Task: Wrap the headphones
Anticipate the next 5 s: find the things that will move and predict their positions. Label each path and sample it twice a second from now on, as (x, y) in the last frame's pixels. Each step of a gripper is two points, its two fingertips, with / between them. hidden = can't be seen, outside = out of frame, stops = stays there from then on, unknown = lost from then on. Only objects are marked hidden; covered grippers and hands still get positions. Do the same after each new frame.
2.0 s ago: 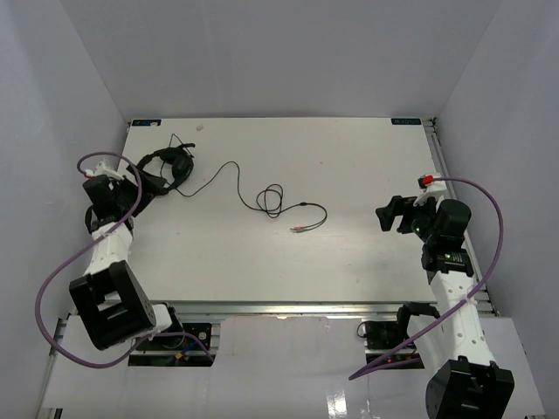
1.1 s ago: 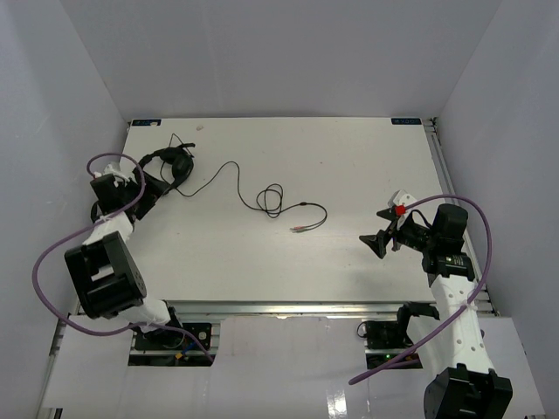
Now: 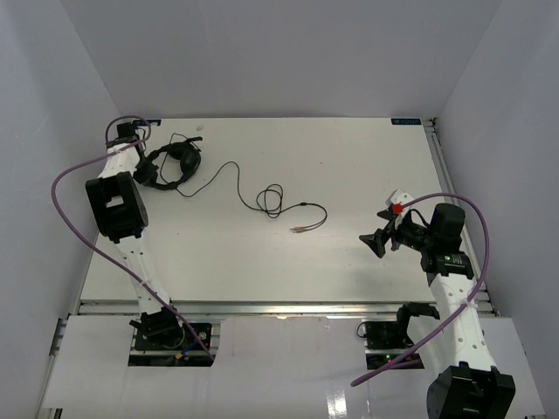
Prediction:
black headphones: (176, 162) (211, 158) (269, 154) (274, 156) (276, 133) (273, 113) (266, 91) (289, 124) (286, 161) (274, 150) (252, 121)
black headphone cable with plugs: (255, 195) (259, 196) (284, 197) (301, 199) (292, 199) (291, 197) (289, 195) (290, 196) (296, 199) (297, 195) (305, 190)
robot's left gripper: (152, 186)/(153, 184) (180, 168)/(183, 167) (230, 158)/(232, 158) (247, 160)/(249, 159) (251, 139)/(253, 138) (249, 122)/(251, 121) (238, 99)/(239, 97) (246, 126)/(248, 125) (245, 164)/(248, 164) (229, 147)/(232, 147) (202, 119)/(205, 118)
robot's right gripper: (359, 235)/(376, 214) (358, 236)/(375, 215) (361, 195)/(372, 163) (328, 192)/(338, 163) (295, 177)/(305, 155) (282, 184)/(284, 178) (266, 202)/(266, 202) (290, 177)/(290, 177) (338, 142)/(338, 141) (326, 174)/(327, 173) (359, 164)/(359, 163)

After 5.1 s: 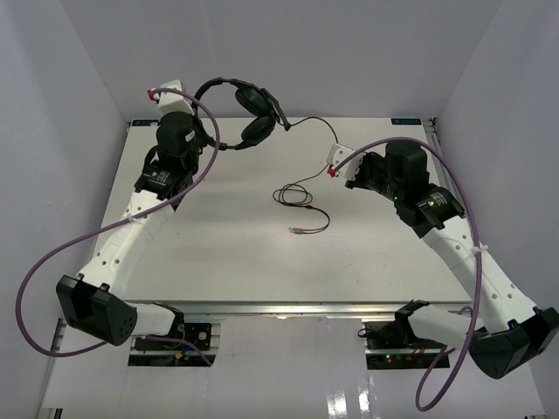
black headphones: (245, 113) (250, 97) (255, 77) (261, 50) (273, 49) (281, 73) (278, 72) (258, 27) (241, 9) (232, 5) (237, 16)
black headphone cable with plugs: (307, 189) (307, 188) (305, 188) (303, 188) (296, 191) (295, 192) (296, 190) (298, 189) (295, 187) (288, 186) (279, 184)
robot's left gripper: (196, 121)/(199, 120) (203, 106)/(206, 104) (228, 97)/(229, 95) (250, 80)/(250, 77) (249, 73)/(251, 71) (242, 91)/(244, 89) (243, 90)/(245, 88) (221, 38)/(223, 36) (211, 19)/(212, 17) outside (208, 41)/(210, 39)
robot's right gripper: (352, 160)/(352, 160) (339, 181)/(339, 180) (323, 180)/(323, 179) (293, 170)/(294, 169) (268, 179)/(268, 178) (282, 180)/(282, 179) (294, 184)/(294, 182) (291, 203)/(290, 192) (280, 207)/(276, 189) (281, 229)/(281, 229) (279, 210)/(279, 209)

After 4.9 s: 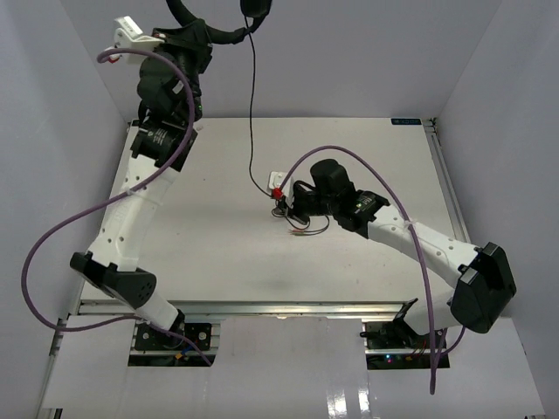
black headphones: (227, 4) (250, 42) (246, 68) (256, 84) (271, 98) (288, 121) (297, 156) (293, 144) (295, 140) (297, 144) (296, 150)
black headphone cable with plugs: (279, 185) (280, 184) (286, 185) (291, 188) (294, 192) (298, 196) (301, 200) (304, 199) (306, 200) (305, 202) (302, 202)
robot's left gripper: (199, 22)/(201, 19) (213, 70)/(215, 68) (207, 92)/(209, 90) (224, 107)/(225, 105) (247, 124)/(248, 122) (263, 144)/(264, 142) (269, 166)/(271, 165) (268, 154)/(270, 153) (267, 145)/(269, 144) (273, 144)/(275, 144) (271, 147)/(273, 148)
robot's right gripper: (274, 213)/(274, 212) (292, 186)/(292, 185) (297, 158)/(297, 158) (299, 143)/(300, 142) (296, 136)/(297, 136) (312, 115)/(313, 115) (322, 113)/(322, 113) (318, 141)/(318, 141) (337, 144)/(337, 144) (335, 147)/(335, 146) (312, 141)/(311, 141)

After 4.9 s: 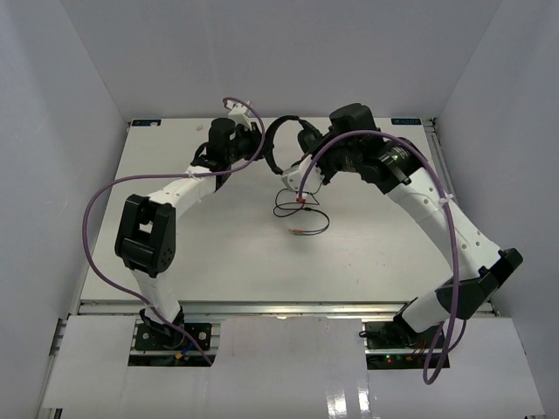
black headphones: (297, 146) (293, 175) (292, 194) (292, 195) (287, 191) (284, 187) (293, 209) (297, 220) (293, 222) (299, 193) (293, 124)
black headphone cable with plugs: (302, 203) (302, 196) (302, 189) (314, 182) (322, 179) (329, 183) (325, 187) (326, 188) (327, 192) (330, 194) (311, 192)
robot's left gripper: (272, 145)/(274, 145) (266, 156)/(268, 157) (277, 183)/(278, 184) (281, 180)/(282, 181) (278, 177)/(279, 178) (271, 169)/(272, 170) (277, 187)/(278, 188) (278, 198)/(280, 199) (275, 199)/(277, 201) (273, 175)/(275, 176) (268, 124)/(270, 124)
robot's right gripper: (314, 143)/(313, 143) (314, 131)/(314, 131) (314, 98)/(314, 98) (348, 99)/(348, 99) (375, 99)/(376, 98) (377, 132)/(377, 132) (373, 111)/(373, 110) (369, 110)/(369, 110) (374, 123)/(374, 123) (370, 156)/(370, 156) (316, 175)/(316, 174)

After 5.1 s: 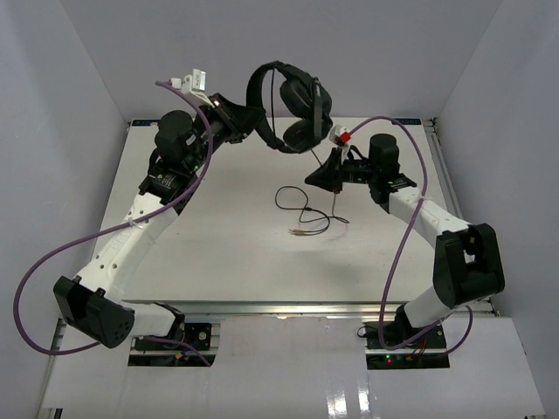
black headphones: (292, 108) (279, 75) (263, 61) (245, 61) (232, 56) (246, 84) (274, 170) (286, 185) (295, 192) (303, 176) (316, 90)
black headphone cable with plugs: (307, 191) (289, 172) (282, 160) (276, 158) (273, 151) (274, 161) (292, 187) (300, 190) (303, 191) (302, 185) (307, 148)
robot's left gripper: (263, 110)/(264, 109) (250, 98)/(251, 96) (215, 79)/(217, 78) (212, 83)/(214, 81) (197, 78)/(199, 75) (209, 94)/(211, 92) (237, 163)/(240, 164) (253, 162)/(255, 164) (271, 164)/(272, 165) (274, 156)/(276, 157) (289, 80)/(290, 80)
robot's right gripper: (304, 180)/(304, 180) (269, 188)/(269, 187) (277, 204)/(277, 203) (288, 199)/(288, 198) (294, 195)/(294, 195) (280, 211)/(280, 210) (307, 145)/(307, 145) (329, 137)/(329, 137) (316, 142)/(316, 142) (310, 166)/(310, 166) (284, 189)/(284, 188)

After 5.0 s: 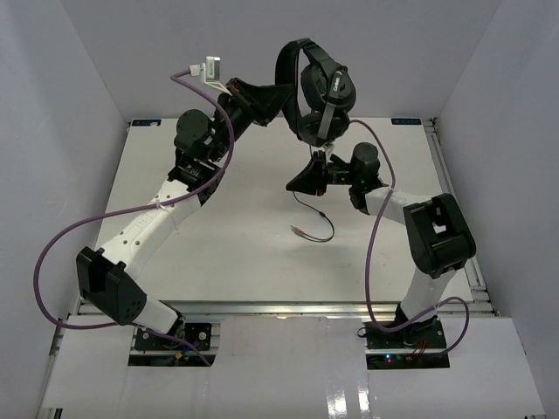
black headphones: (318, 93) (286, 50) (266, 76) (267, 128) (270, 188) (284, 216) (286, 211) (295, 170) (293, 90) (280, 75) (293, 159)
black headphone cable with plugs: (308, 151) (288, 111) (271, 131) (275, 168) (292, 201) (303, 211) (302, 207) (300, 185) (289, 122) (280, 112) (288, 167)
robot's left gripper: (291, 85)/(292, 84) (244, 62)/(246, 60) (224, 88)/(226, 87) (223, 131)/(225, 130) (233, 180)/(236, 181) (255, 187)/(257, 189) (256, 187)/(258, 188) (266, 155)/(267, 155) (262, 87)/(263, 86) (234, 75)/(237, 73) (249, 142)/(252, 143)
robot's right gripper: (286, 186)/(286, 185) (275, 216)/(275, 215) (277, 225)/(277, 224) (288, 208)/(288, 208) (310, 172)/(311, 172) (324, 156)/(324, 155) (318, 162)/(318, 162) (303, 184)/(303, 183) (290, 197)/(290, 197) (284, 210)/(284, 209) (304, 178)/(304, 178)

